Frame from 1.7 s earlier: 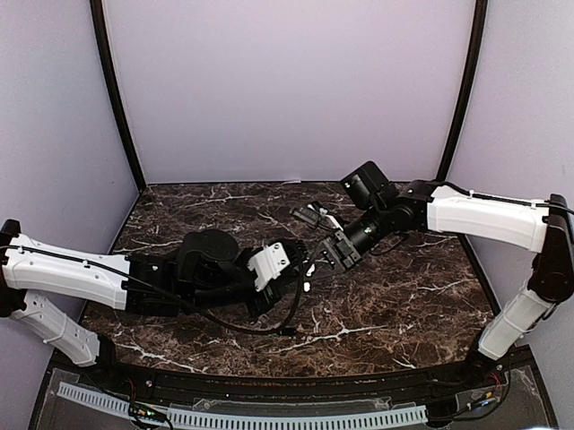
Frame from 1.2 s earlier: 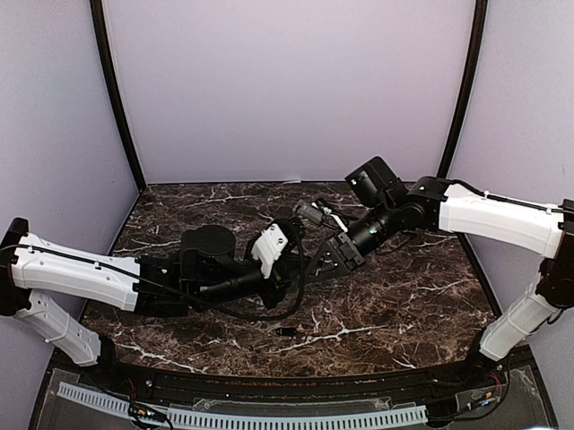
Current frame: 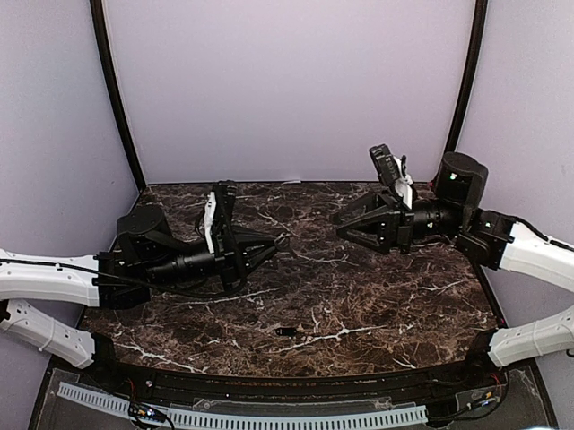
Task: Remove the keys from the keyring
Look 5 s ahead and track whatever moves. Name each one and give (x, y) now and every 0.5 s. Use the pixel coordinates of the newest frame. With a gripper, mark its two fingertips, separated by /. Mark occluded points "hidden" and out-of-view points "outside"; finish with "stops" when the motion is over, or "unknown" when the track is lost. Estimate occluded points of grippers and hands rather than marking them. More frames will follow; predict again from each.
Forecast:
keyring with silver and black keys: (286, 244) (286, 227) (283, 211) hidden hidden hidden (285, 244) (288, 256) (296, 267) (296, 271) (294, 274)
robot's left gripper: (282, 241)/(283, 242) (284, 235)/(285, 235) (282, 214)/(283, 215) (283, 234)/(284, 234) (283, 240)/(283, 240) (283, 240)/(284, 240) (279, 237)/(280, 238) (280, 250)/(281, 251) (284, 256)/(285, 257) (285, 259)/(286, 260) (281, 262)/(282, 263)
robot's right gripper: (337, 231)/(332, 219) (321, 237)/(319, 215) (283, 259)/(293, 238) (285, 248)/(300, 232) (280, 248)/(289, 238) (288, 234)/(289, 234) (287, 242)/(287, 242) (291, 255)/(291, 255) (300, 265)/(300, 265) (298, 275)/(298, 274) (291, 280)/(291, 279)

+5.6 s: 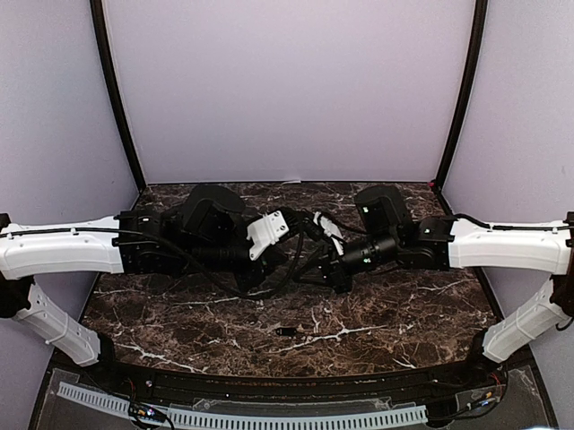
keyring with silver and black keys: (292, 278) (291, 280) (290, 282) (286, 284) (284, 285) stops
robot's right gripper: (294, 278)/(294, 278) (290, 282)/(290, 281) (288, 286)/(288, 286) (285, 291)/(285, 291) (282, 291)/(283, 291) stops

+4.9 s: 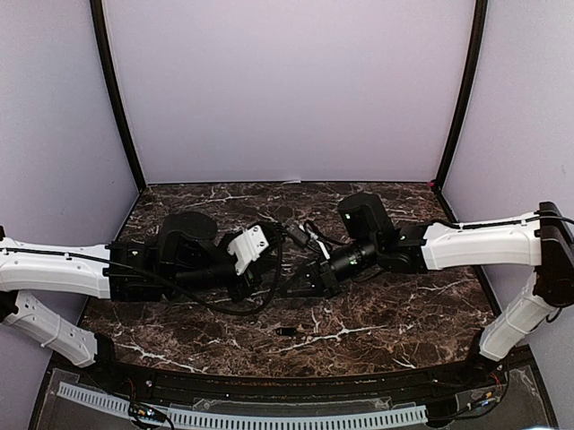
keyring with silver and black keys: (279, 285) (281, 284) (284, 279) (286, 278) (287, 282) (288, 286) (288, 289) hidden (286, 284) (287, 261) (298, 242)
robot's left gripper: (275, 258)/(276, 259) (276, 261)/(277, 262) (278, 264)/(278, 266) (278, 269)/(278, 270) (278, 272)/(279, 274) (280, 275)/(280, 277) (282, 277)/(282, 278) (288, 312)/(289, 313) (286, 303)/(286, 305) (282, 257)/(282, 258) (300, 208)/(300, 208)
robot's right gripper: (281, 294)/(281, 294) (281, 295)/(281, 295) (280, 297)/(280, 297) (282, 297)/(282, 297) (283, 300)/(283, 300) (284, 304)/(284, 304) (287, 305)/(286, 305) (292, 287)/(290, 292) (293, 260)/(292, 263) (316, 247)/(307, 241) (317, 239)/(318, 221)

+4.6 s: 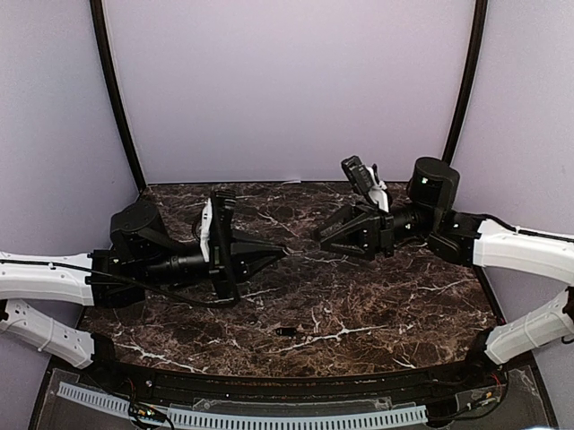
keyring with silver and black keys: (288, 252) (301, 238) (302, 243) (301, 249) (304, 248) (324, 301) (338, 340) (338, 340) hidden hidden (323, 318)
robot's left gripper: (284, 247)/(284, 249) (301, 215)/(302, 215) (300, 241)/(300, 241) (297, 244)/(298, 245) (282, 243)/(296, 253) (268, 242)/(277, 250) (301, 313)/(313, 328) (332, 330)/(343, 348) (333, 326)/(347, 347) (334, 331)/(341, 342) (327, 319)/(327, 319)
robot's right gripper: (321, 245)/(312, 236) (313, 229)/(316, 212) (301, 236)/(305, 223) (302, 242)/(302, 242) (302, 239)/(302, 239) (316, 229)/(316, 229) (336, 282)/(349, 274) (357, 292)/(358, 292) (358, 289)/(358, 289) (358, 284)/(358, 284) (355, 267)/(356, 268)

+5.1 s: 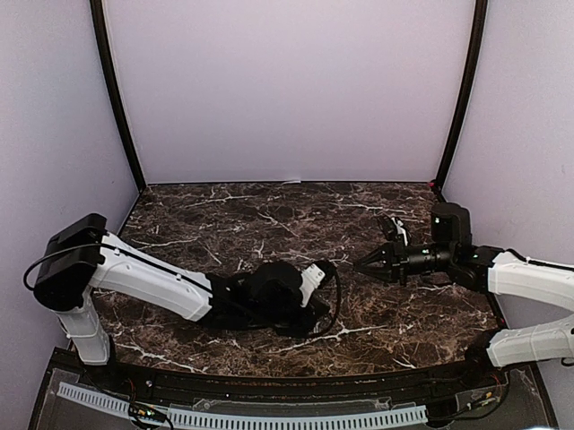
keyring with silver and black keys: (323, 318) (316, 264) (312, 260) (313, 263) (313, 267) (313, 272) (315, 267) (317, 258) stops
robot's left gripper: (326, 307)/(326, 308) (313, 253)/(313, 253) (310, 245)/(310, 245) (312, 252)/(312, 252) (312, 254)/(312, 254) (311, 255)/(310, 255) (302, 252)/(299, 257) (310, 260)/(307, 273) (316, 268)/(311, 273) (320, 275)/(317, 277) (319, 276)/(316, 278)
robot's right gripper: (355, 265)/(355, 266) (351, 246)/(352, 249) (333, 235)/(333, 237) (330, 259)/(327, 249) (313, 275)/(308, 264) (310, 273)/(307, 269) (314, 267)/(312, 263) (316, 251)/(314, 246) (316, 255)/(313, 251) (317, 254)/(313, 250) (316, 260)/(312, 255)

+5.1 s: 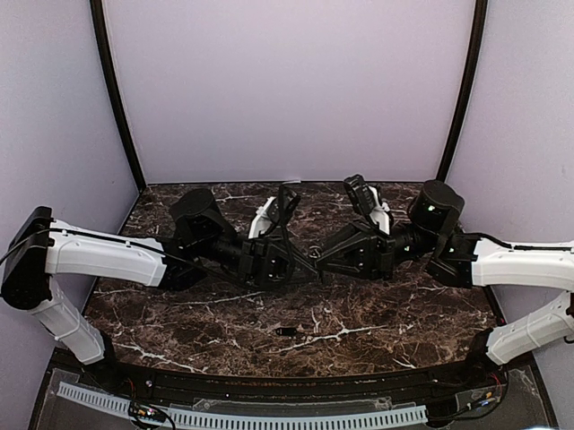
robot's left gripper: (319, 275)/(316, 277) (316, 281)/(316, 281) (314, 269)/(314, 269) (310, 275)/(310, 275) (310, 275)/(310, 276) (309, 276)/(309, 276) (306, 270)/(306, 270) (302, 267)/(302, 267) (298, 264)/(299, 265) (299, 258)/(299, 259) (298, 257)/(298, 258)
robot's right gripper: (316, 262)/(312, 258) (321, 270)/(311, 260) (328, 277)/(315, 265) (324, 273)/(315, 265) (319, 277)/(309, 269) (314, 273)/(313, 273) (322, 255)/(322, 255) (319, 252)/(319, 252) (317, 251)/(317, 251) (320, 252)/(320, 252) (321, 254)/(321, 254)

